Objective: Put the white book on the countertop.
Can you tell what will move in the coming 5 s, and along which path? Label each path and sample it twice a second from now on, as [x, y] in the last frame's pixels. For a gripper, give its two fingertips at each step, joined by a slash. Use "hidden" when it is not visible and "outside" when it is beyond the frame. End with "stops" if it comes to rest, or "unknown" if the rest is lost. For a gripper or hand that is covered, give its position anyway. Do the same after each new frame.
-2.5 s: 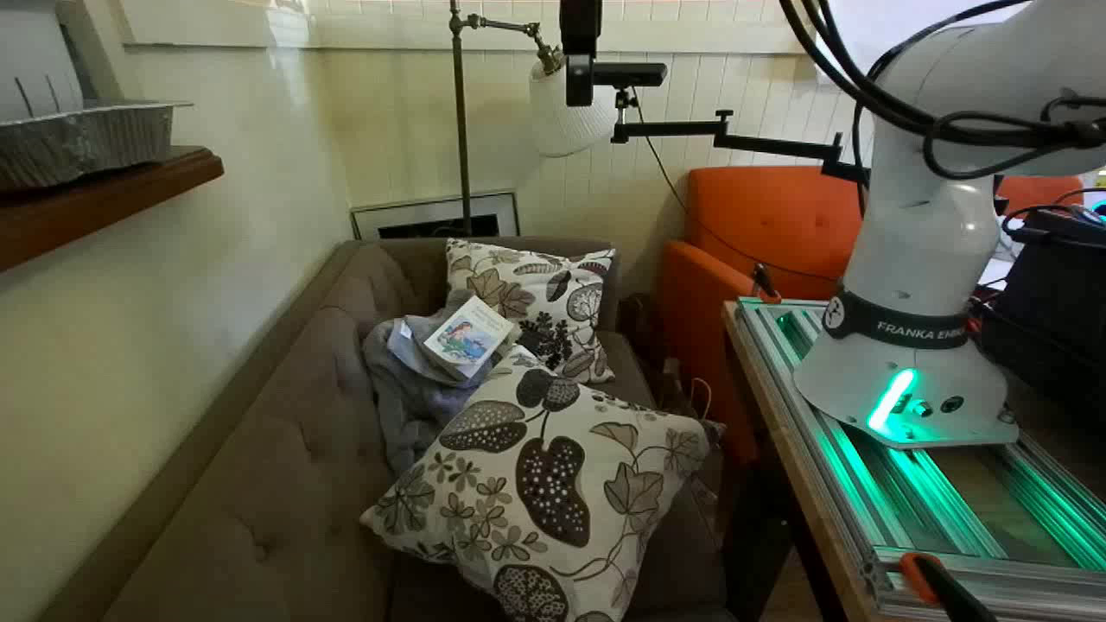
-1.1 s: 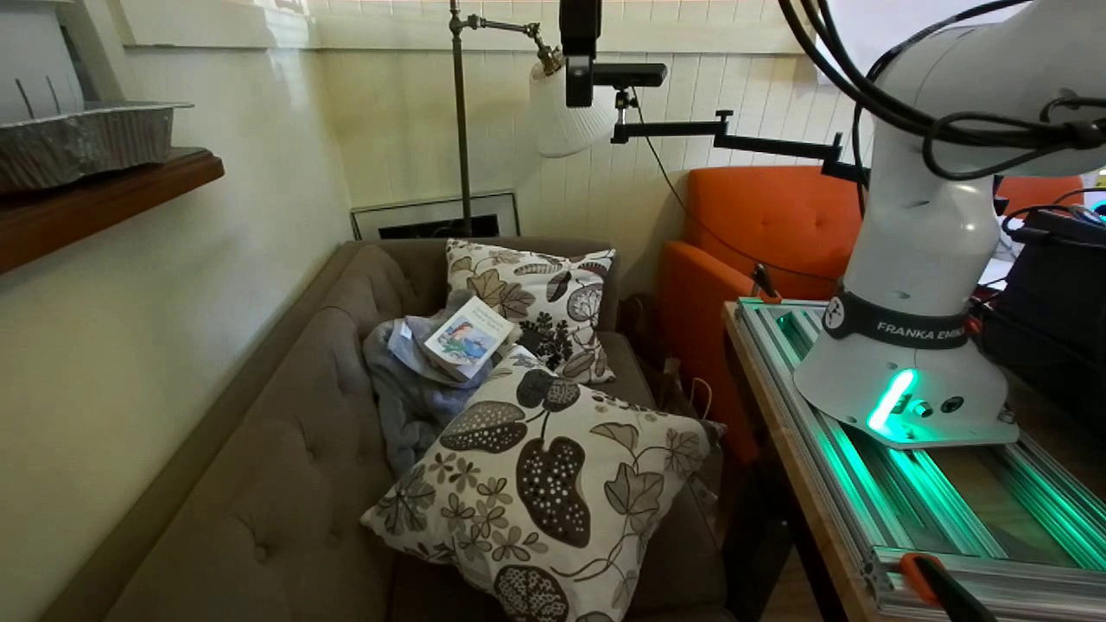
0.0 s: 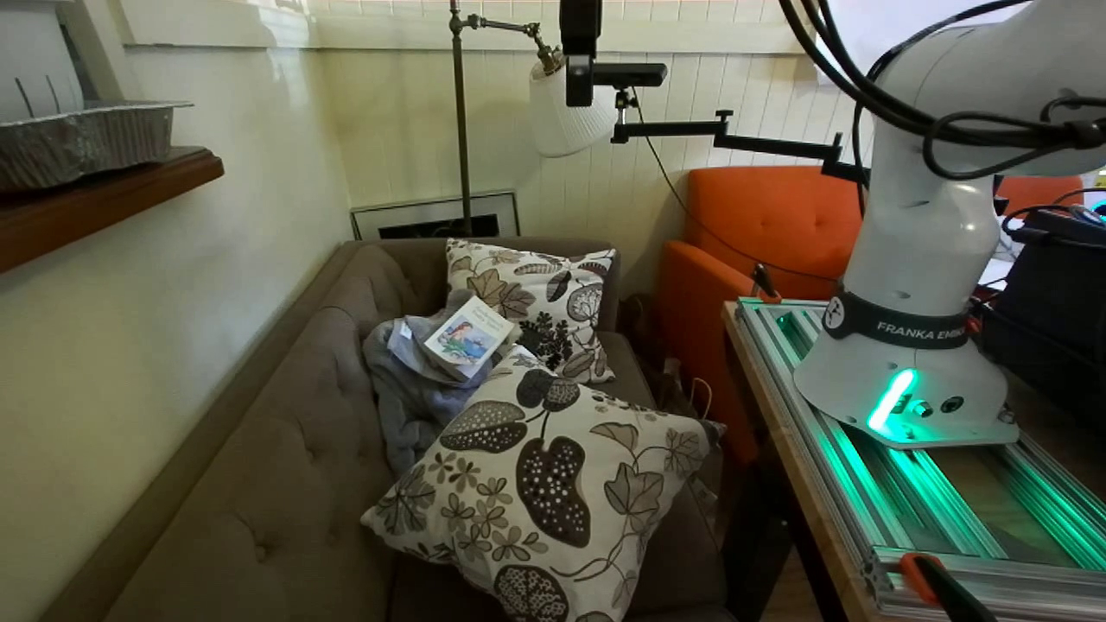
gripper: [581, 100]/[577, 106] [581, 101]/[577, 107] [555, 152]/[558, 154] [504, 169]/[522, 171] [489, 173]/[508, 176] [473, 195]/[490, 204] [457, 231]/[476, 239] [455, 255]/[475, 260] [457, 270]/[475, 276] [458, 280]/[476, 288] [457, 292]/[475, 301]

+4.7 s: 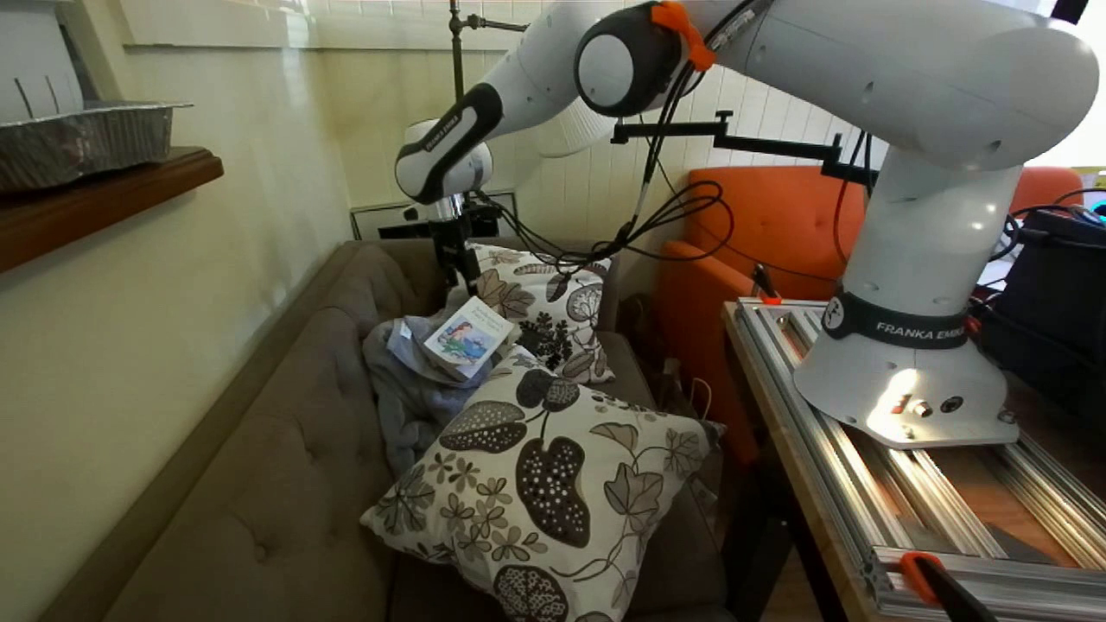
white paperback book: [470, 340] [470, 340] [470, 340] [470, 342] [472, 344] [472, 344] [474, 344] [476, 344] [474, 336] [464, 306] [406, 239]
gripper: [456, 285]/[474, 293] [459, 295]/[477, 305] [458, 301]/[477, 312] [457, 306]/[478, 316] [466, 309]/[486, 317] [462, 307]/[481, 318] [473, 323]/[492, 332] [478, 328]/[487, 333] [483, 326]/[488, 328] [474, 293]/[478, 291] [425, 230]/[427, 222]

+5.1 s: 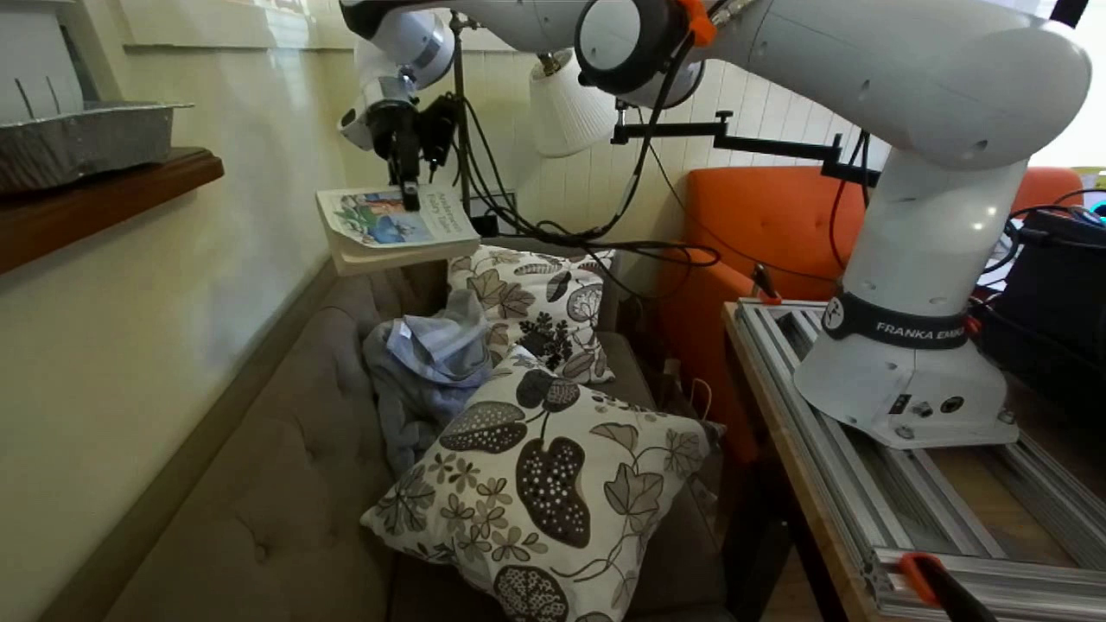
white paperback book: [397, 230] [320, 192] [273, 202] [187, 221] [74, 209] [7, 166] [7, 169] [13, 206] [3, 195] hidden hidden
gripper: [416, 223]/[418, 214] [346, 185]/[344, 172] [305, 188]/[299, 173] [252, 210]/[242, 191] [98, 206]/[77, 178] outside [20, 174]/outside [3, 203]/outside outside outside outside

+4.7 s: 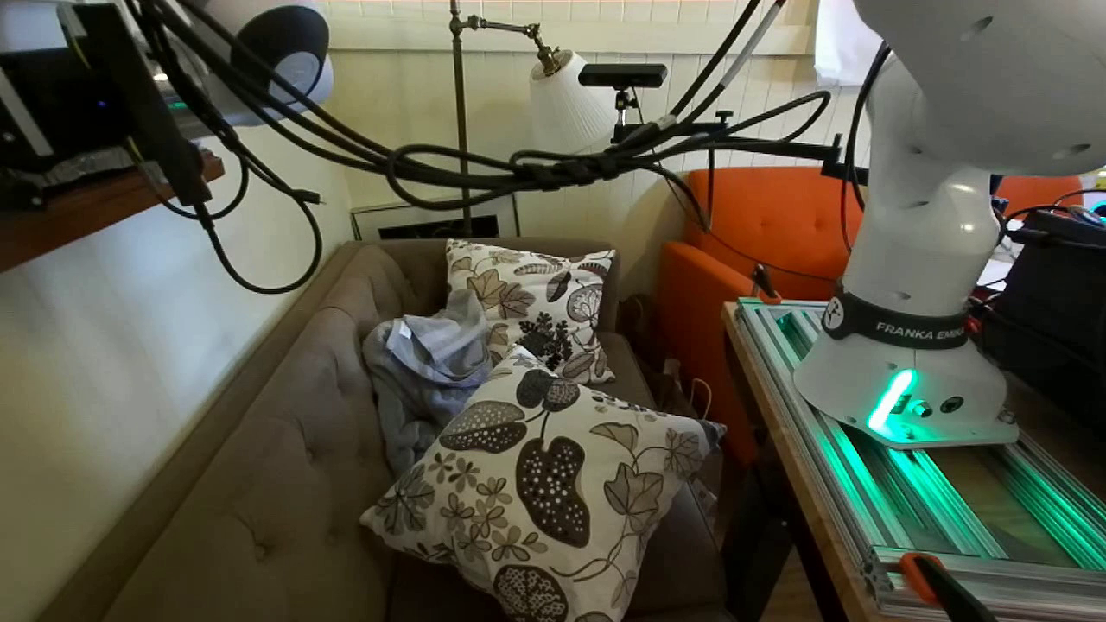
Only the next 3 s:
gripper: outside outside outside outside outside [104, 172]/outside [370, 80]/[247, 42]

